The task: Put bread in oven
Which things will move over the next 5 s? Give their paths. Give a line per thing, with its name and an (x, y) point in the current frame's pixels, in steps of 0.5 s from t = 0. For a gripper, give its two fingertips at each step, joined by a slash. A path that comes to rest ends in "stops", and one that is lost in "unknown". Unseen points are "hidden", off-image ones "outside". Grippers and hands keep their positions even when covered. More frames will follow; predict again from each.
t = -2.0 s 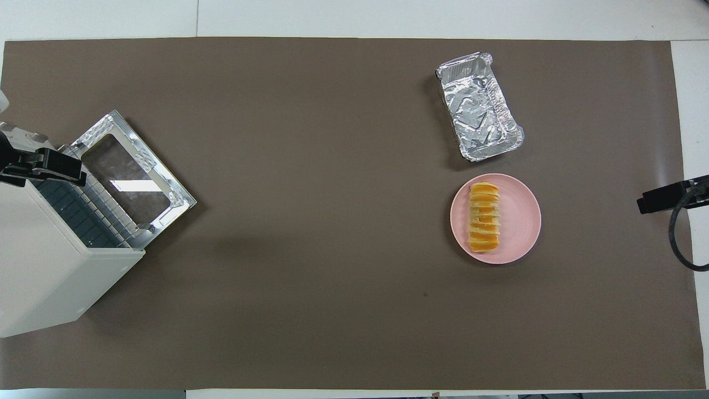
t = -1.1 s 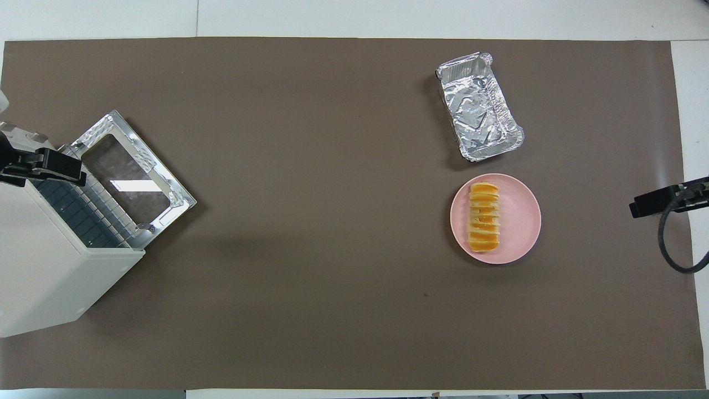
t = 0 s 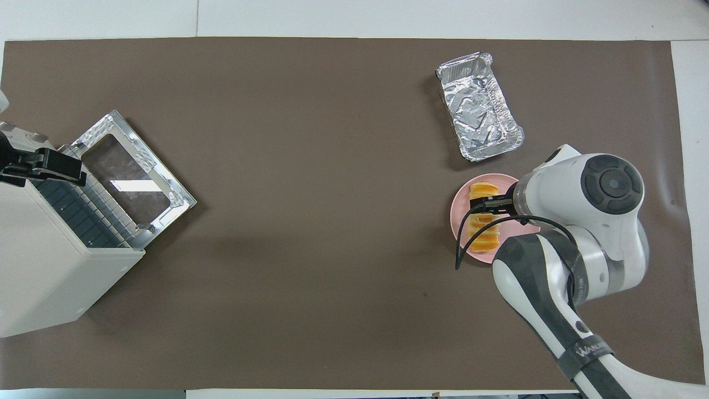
ridged golden bread loaf: (484, 217) (484, 217) (484, 217) (488, 210) (499, 177) (505, 134) (487, 115) (472, 116) (473, 124) stops
robot's right gripper: (518, 203)/(476, 206) (509, 206)/(470, 208) (496, 207)/(478, 208) (490, 203)/(485, 204) (506, 168)/(502, 169) (506, 121)/(502, 122) (484, 99)/(480, 101) (469, 109)/(465, 110) (484, 110)/(462, 121) (520, 97)/(485, 115) (530, 92)/(496, 110)

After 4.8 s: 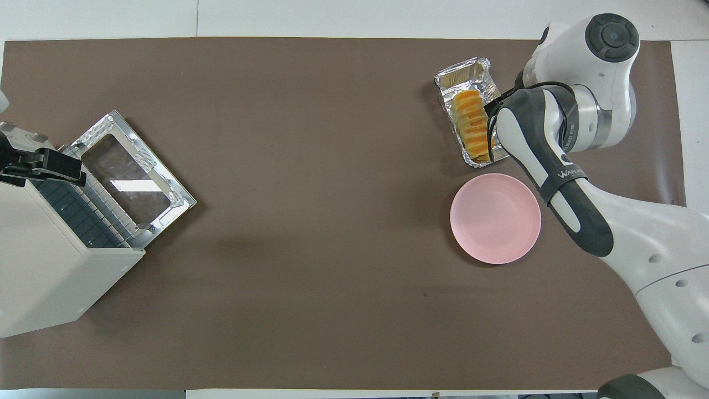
ridged golden bread loaf: (473, 124) (473, 124) (473, 124) (475, 130) (448, 127) (365, 151) (318, 178) (312, 188) stops
aluminium foil tray: (475, 112) (475, 112) (475, 112) (475, 117) (452, 113) (365, 138) (318, 166) (310, 179) (318, 181) stops
robot's left gripper: (78, 178)/(20, 179) (78, 178)/(20, 179) (78, 178)/(20, 179) (78, 178)/(20, 179) (78, 178)/(20, 179) (78, 178)/(20, 179) (78, 178)/(20, 179) (78, 178)/(20, 179) (81, 178)/(23, 179) (149, 174)/(92, 173) (298, 183)/(248, 186)
robot's right gripper: (528, 91)/(493, 109) (526, 97)/(497, 114) (501, 111)/(498, 113) (501, 115)/(501, 115) (481, 116)/(480, 117) (390, 147)/(389, 147) (349, 174)/(348, 174) (344, 184)/(344, 184) (358, 186)/(336, 184) (421, 160)/(379, 151) (527, 134)/(482, 134)

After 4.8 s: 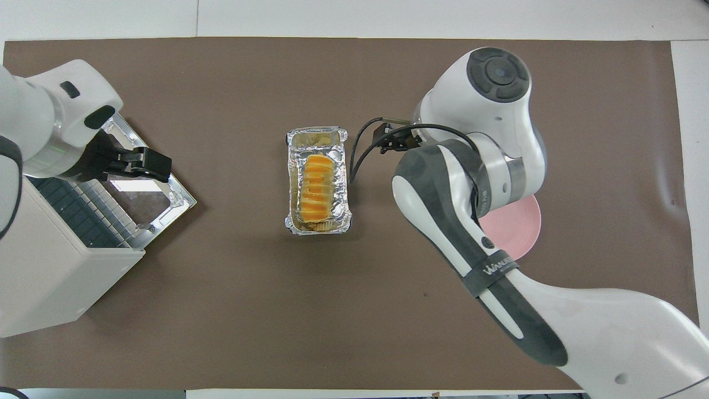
ridged golden bread loaf: (317, 188) (317, 188) (317, 188) (317, 188) (317, 188) (309, 186) (259, 177) (173, 168) (121, 180) (105, 199) (95, 203)
aluminium foil tray: (318, 181) (318, 181) (318, 181) (318, 181) (318, 181) (310, 178) (258, 169) (167, 162) (113, 174) (95, 191) (87, 193)
robot's left gripper: (232, 178)/(178, 180) (340, 192)/(295, 195) (366, 191)/(329, 191) (361, 188)/(331, 188) (354, 188)/(337, 189) (343, 188)/(342, 188) (292, 164)/(291, 164) (189, 138)/(189, 138) (140, 156)/(140, 157) (129, 174)/(128, 174) (109, 177)/(108, 177)
robot's right gripper: (479, 144)/(435, 139) (574, 129)/(529, 134) (644, 145)/(594, 157) outside/(659, 191) outside/(653, 181) outside/(652, 185) stops

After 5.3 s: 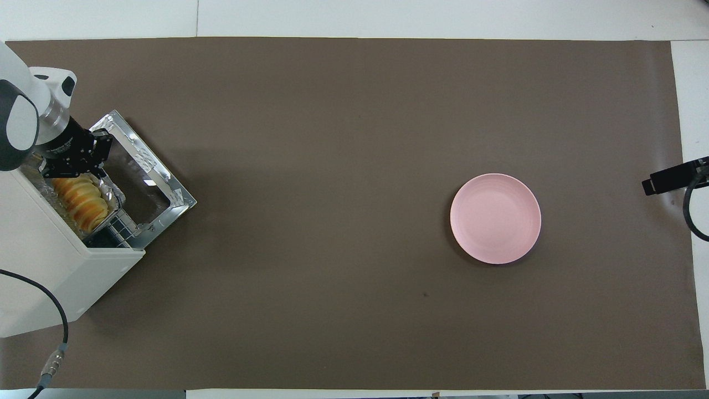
robot's left gripper: (99, 173)/(98, 173) (94, 173)/(94, 174) (94, 180)/(94, 180) (104, 167)/(74, 185) (112, 156)/(69, 180) (103, 133)/(56, 154) (31, 141)/outside outside (55, 145)/outside (83, 165)/(24, 169) (84, 165)/(25, 169)

